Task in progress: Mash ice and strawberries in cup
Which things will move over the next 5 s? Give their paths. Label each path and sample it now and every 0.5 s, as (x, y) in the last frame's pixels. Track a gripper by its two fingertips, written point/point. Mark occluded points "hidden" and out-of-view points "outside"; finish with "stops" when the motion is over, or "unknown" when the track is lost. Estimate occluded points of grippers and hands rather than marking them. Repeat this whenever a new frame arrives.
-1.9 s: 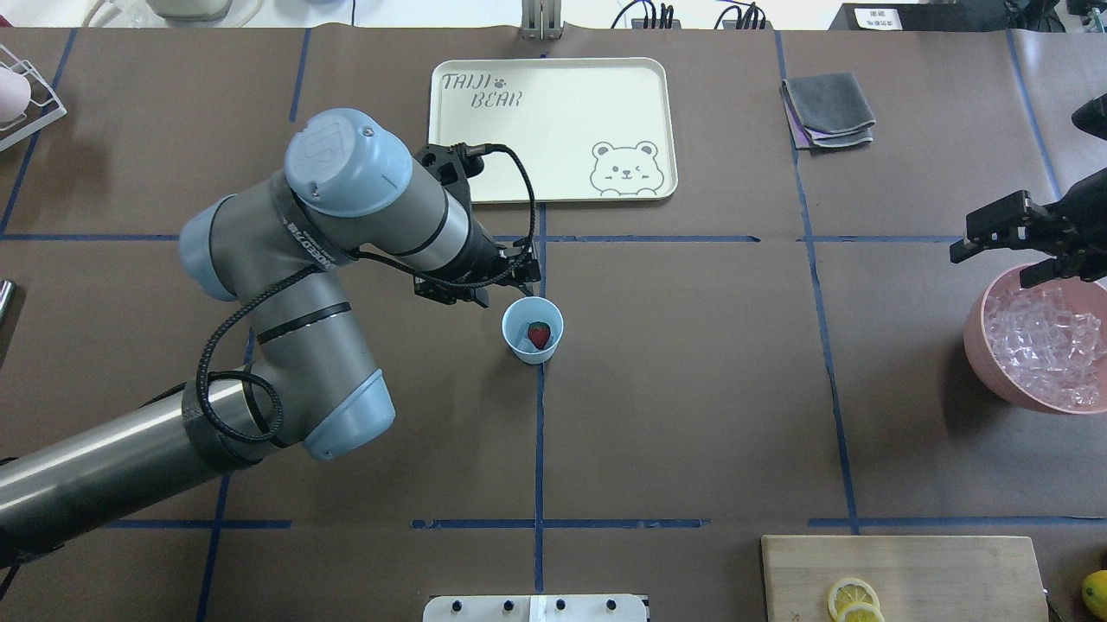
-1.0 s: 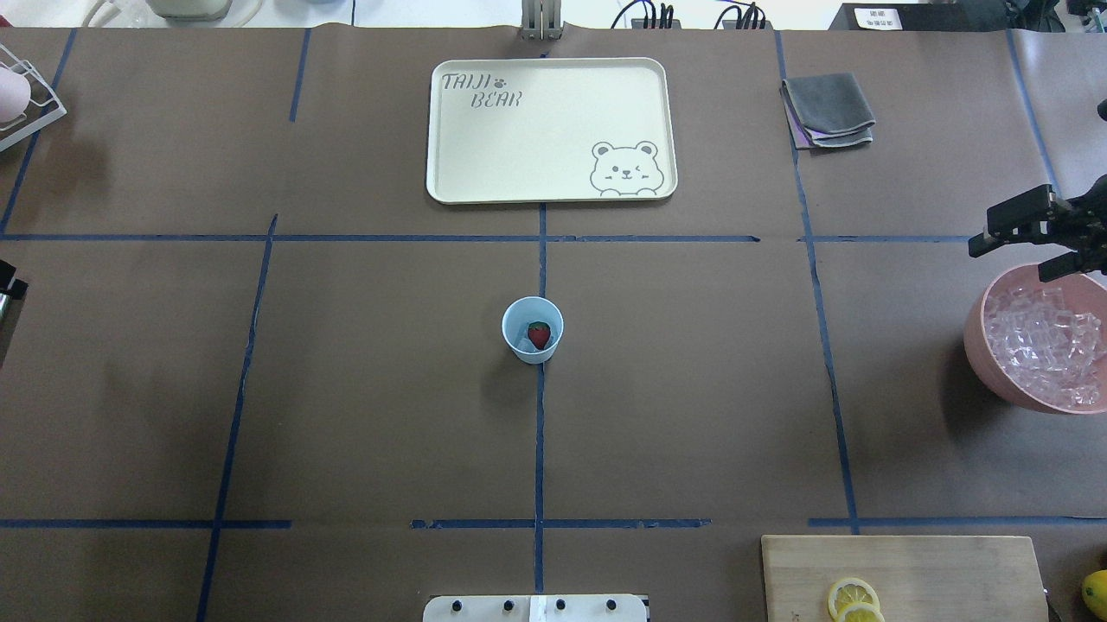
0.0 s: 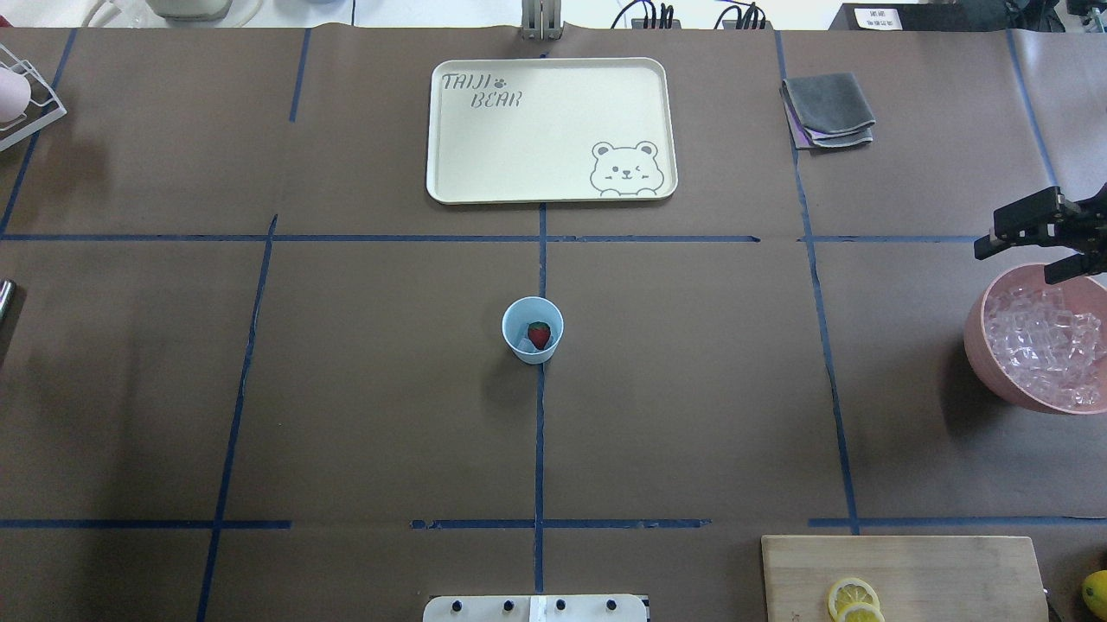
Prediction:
steel muddler with black tip: (2, 308) (2, 308) (2, 308) (2, 308) (2, 308) (3, 319) (21, 324) (110, 293) (300, 295) (403, 273) (506, 251)
robot's left gripper: outside outside/(2, 293) outside/(17, 310) outside/(27, 323) outside/(22, 329) outside/(16, 331) (22, 312)/(39, 312) (120, 264)/(134, 268) (323, 267)/(337, 277) (445, 208)/(458, 225) (508, 216)/(522, 234)

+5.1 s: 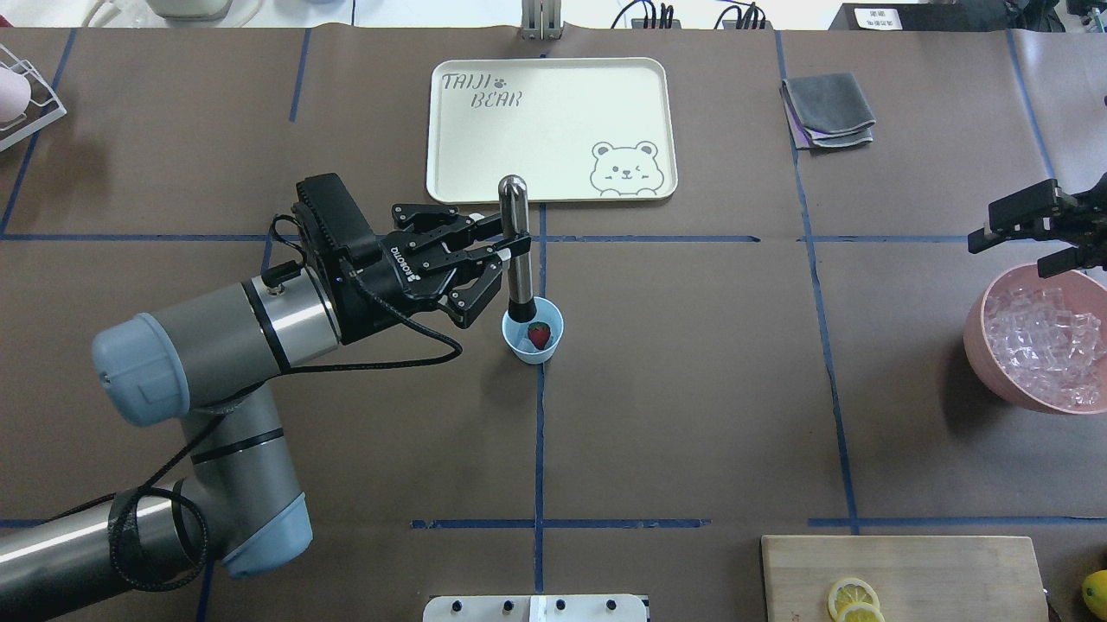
steel muddler with black tip: (517, 249) (520, 262) (526, 276) (531, 290) (532, 300) (537, 300) (546, 286) (543, 255) (487, 222) (364, 201) (212, 214)
robot's left gripper: (509, 219)/(523, 238) (511, 236)/(526, 254) (524, 245)/(539, 264) (524, 263)/(538, 280) (525, 276)/(539, 293) (528, 280)/(543, 297) (537, 262)/(553, 280) (537, 216)/(557, 233) (482, 199)/(502, 215) (372, 171)/(391, 184) (175, 174)/(191, 183)

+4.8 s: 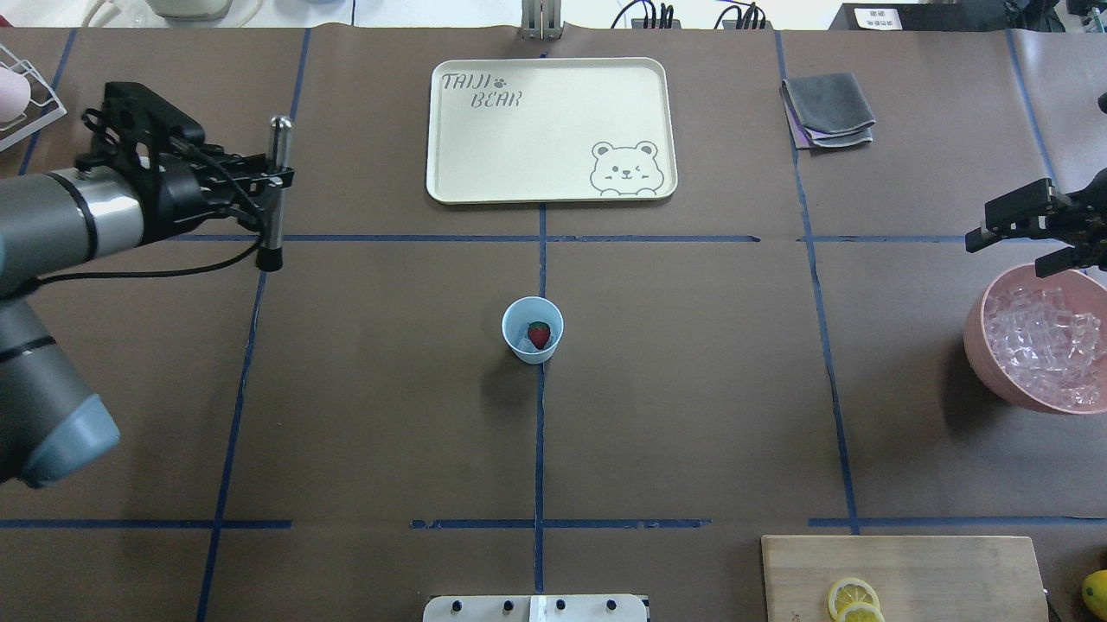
steel muddler with black tip: (275, 194) (140, 236) (42, 268) hidden hidden hidden (0, 292) (2, 302) (2, 305) stops
robot's left gripper: (275, 166)/(293, 178) (85, 212)/(101, 218) outside/(10, 309) outside outside/(0, 330) outside outside/(8, 328) outside/(13, 325) stops

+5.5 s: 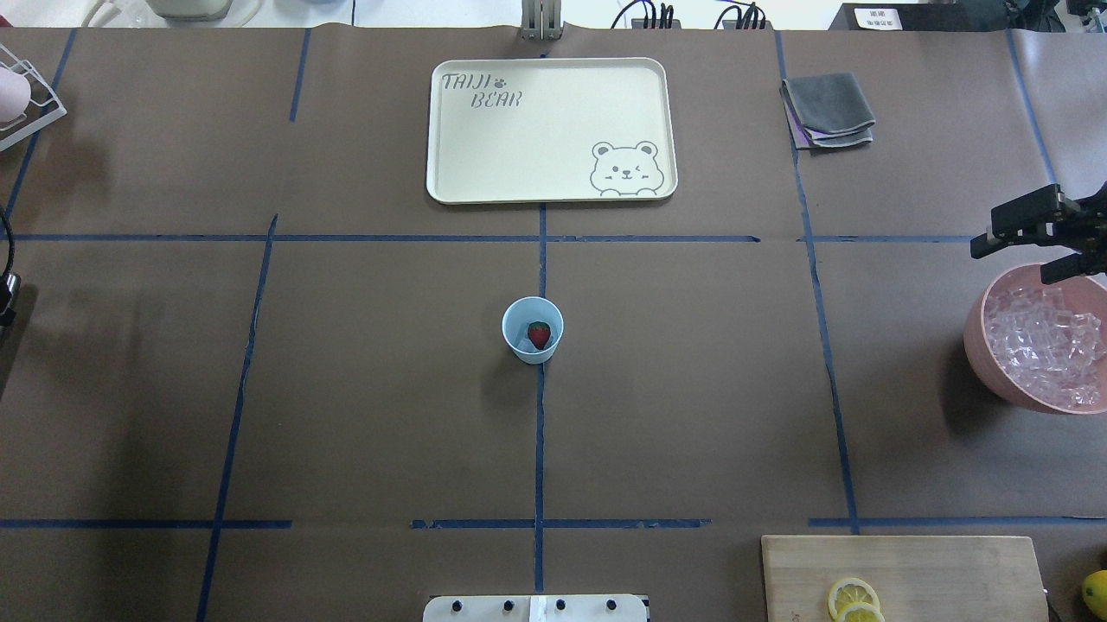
robot's left gripper: (1, 325)/(22, 326) outside/(34, 319) outside/(7, 282) outside outside outside outside outside outside outside outside
robot's right gripper: (973, 252)/(1039, 275) (973, 251)/(1039, 274) (978, 249)/(1044, 272) (1023, 258)/(1089, 274) outside outside outside outside outside outside outside

